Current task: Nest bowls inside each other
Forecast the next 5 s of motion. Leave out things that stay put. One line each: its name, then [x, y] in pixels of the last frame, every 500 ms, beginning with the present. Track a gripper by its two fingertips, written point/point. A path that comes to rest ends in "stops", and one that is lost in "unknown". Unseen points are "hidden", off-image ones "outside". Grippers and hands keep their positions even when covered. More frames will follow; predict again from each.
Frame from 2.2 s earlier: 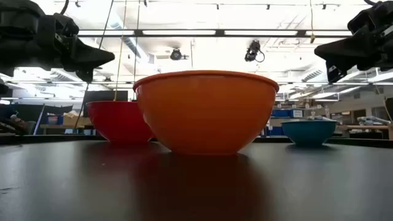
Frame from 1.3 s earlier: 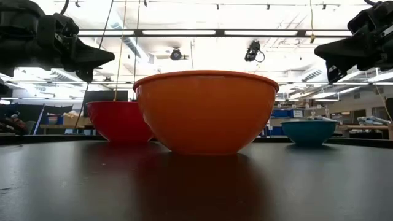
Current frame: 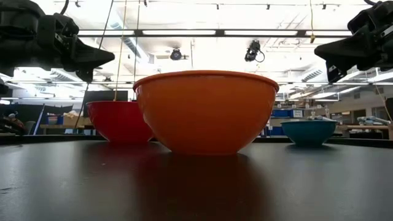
orange bowl: [206, 111] [206, 111] [206, 111] [206, 111] [206, 111] [214, 110] [220, 107] [192, 97] [164, 86] [147, 85] [149, 97]
large red bowl: [128, 121] [128, 121] [128, 121] [128, 121] [128, 121] [128, 121] [128, 121] [128, 121] [128, 121] [130, 121] [137, 121]
left gripper: [115, 56]/[113, 58] [113, 50]/[112, 52] [112, 44]/[111, 45] [113, 44]/[112, 45] [118, 52]/[117, 54] stops
right gripper: [314, 51]/[316, 53] [288, 54]/[291, 56] [261, 57]/[266, 58] [238, 66]/[244, 68] [222, 85]/[229, 86] [217, 90]/[223, 92] [216, 87]/[219, 89] [196, 85]/[199, 87] [176, 83]/[178, 85] [162, 82]/[164, 85] [156, 85]/[160, 88]

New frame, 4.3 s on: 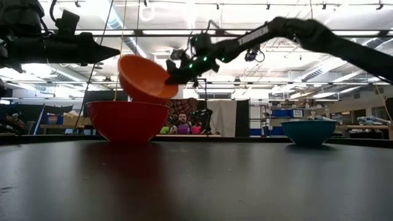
orange bowl: [147, 80] [149, 92] [150, 104] hidden hidden hidden hidden hidden hidden hidden hidden
large red bowl: [128, 121] [134, 121] [141, 121] [145, 121] [143, 121] [131, 120] [112, 120] [100, 119] stops
left gripper: [120, 52]/[119, 53] [120, 52]/[119, 54] [120, 53]/[119, 54] [120, 53]/[119, 54] [120, 55]/[118, 56] [118, 56]/[117, 57] [113, 57]/[112, 58] [95, 75]/[93, 76] [66, 98]/[64, 98] [55, 90]/[52, 91] [43, 82]/[39, 85]
right gripper: [165, 82]/[166, 84] [158, 84]/[162, 87] [152, 86]/[158, 89] [157, 82]/[163, 90] [170, 86]/[178, 105] [171, 92]/[176, 112] [169, 99]/[176, 108] [181, 101]/[188, 104] [175, 92]/[183, 97] [114, 76]/[126, 92] [52, 61]/[69, 86]

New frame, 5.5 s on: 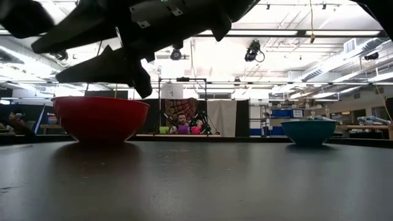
lime green bowl: hidden hidden hidden hidden hidden hidden hidden [77, 97] [96, 85] [116, 74] hidden
left gripper: [20, 37]/[28, 34] [21, 32]/[12, 40] outside outside outside outside outside [47, 70]/[44, 71] [56, 84]/[56, 83] [66, 98]/[69, 96] [78, 91]/[82, 89]
right gripper: [32, 48]/[56, 77] [25, 12]/[52, 42] [9, 28]/[19, 61] [0, 49]/[0, 82] [18, 69]/[19, 94] [64, 75]/[66, 93] [109, 81]/[113, 91] [138, 81]/[142, 86] [142, 72]/[145, 76] [146, 63]/[148, 65] [150, 65]/[153, 68]

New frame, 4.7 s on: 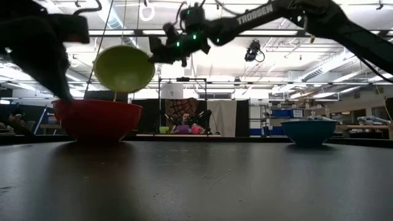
large red bowl: [97, 120] [104, 120] [112, 120] stops
teal blue bowl: [309, 132] [309, 132] [309, 132] [309, 132] [309, 132] [309, 132] [298, 131] [225, 114] [177, 102] [177, 123] [180, 129]
left gripper: [69, 103]/[74, 101] [84, 83]/[88, 80] [98, 63]/[101, 60] [101, 98]/[104, 96] [121, 107]/[127, 103] [141, 97]/[146, 92] [143, 98]/[147, 93] [125, 86]/[128, 82] [105, 72]/[107, 70] [95, 55]/[97, 52] [93, 54]/[95, 52]
right gripper: [148, 59]/[149, 61] [152, 69]/[155, 72] [156, 80]/[161, 83] [210, 89]/[213, 91] [257, 97]/[260, 99] [297, 123]/[300, 125] [287, 126]/[290, 126] [224, 91]/[227, 91] [167, 75]/[173, 77] [148, 76]/[163, 83] [182, 84]/[188, 85]

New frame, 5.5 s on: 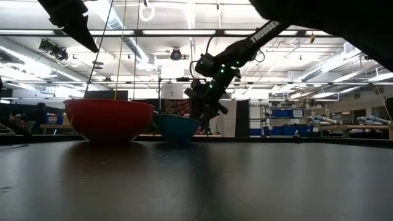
teal blue bowl: [177, 128] [175, 130] [168, 112] [150, 80] [129, 71] [120, 85] hidden hidden hidden hidden hidden
left gripper: [96, 53]/[98, 51] [96, 53]/[98, 51] [96, 53]/[98, 51] [97, 53]/[99, 50] [98, 52]/[101, 49] [97, 52]/[99, 50] [94, 55]/[96, 52] [97, 78]/[100, 75] [128, 88]/[130, 84] [171, 79]/[172, 72] [216, 74]/[213, 64]
right gripper: [189, 121]/[202, 130] [189, 123]/[198, 131] [181, 110]/[186, 114] [162, 83]/[164, 86] [141, 76]/[143, 79] [134, 84]/[137, 88] [135, 80]/[144, 85] [171, 88]/[178, 91] [241, 90]/[245, 91] [329, 89]/[332, 90] [392, 71]/[392, 74]

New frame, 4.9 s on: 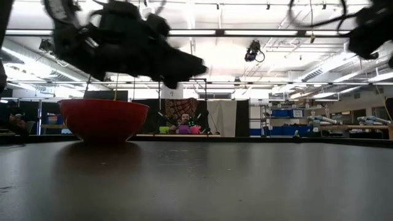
small pink bowl: hidden hidden hidden hidden [305, 104] [233, 77] [164, 68] [136, 79] hidden hidden hidden
left gripper: [206, 70]/[203, 61] [247, 86]/[244, 76] [249, 95]/[246, 84] [248, 99]/[244, 89] [234, 81]/[230, 70] [185, 68]/[186, 62] [141, 71]/[144, 68] [118, 71]/[121, 68] [111, 70]/[113, 67] stops
right gripper: [392, 71]/[392, 74] outside outside outside [301, 86]/[306, 89] [239, 69]/[242, 72] [174, 69]/[176, 72] [146, 80]/[148, 83] [142, 84]/[145, 87] [148, 86]/[153, 90] [157, 91]/[163, 96]

